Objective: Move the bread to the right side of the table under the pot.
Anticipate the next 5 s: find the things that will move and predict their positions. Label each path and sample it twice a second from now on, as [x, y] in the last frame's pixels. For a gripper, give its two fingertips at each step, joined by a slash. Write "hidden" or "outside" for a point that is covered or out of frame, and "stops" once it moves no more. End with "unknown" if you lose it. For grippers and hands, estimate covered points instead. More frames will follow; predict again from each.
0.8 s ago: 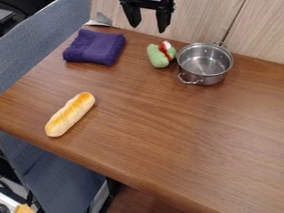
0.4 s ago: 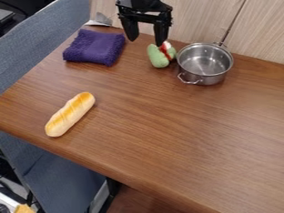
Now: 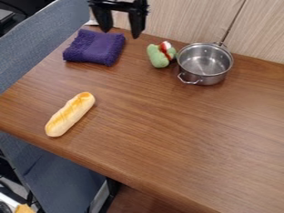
toy bread loaf: [70, 114] [70, 114] [70, 114] [71, 113] [78, 108] [99, 96] [151, 93] [198, 95] [207, 102] [217, 108] [219, 109]
black robot gripper: [106, 32]/[135, 38] [84, 65]/[113, 74] [62, 98]/[91, 110] [59, 111]/[82, 121] [68, 106]/[89, 116] [90, 94]/[112, 104] [141, 92]/[163, 103] [188, 95]/[209, 107] [195, 99]/[219, 114] [202, 104]/[230, 120] [198, 87]/[228, 102]

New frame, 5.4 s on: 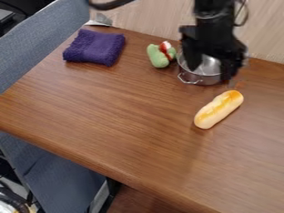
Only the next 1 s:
black robot gripper: [192, 70]/[225, 82] [187, 67]/[219, 80] [188, 68]/[219, 80]

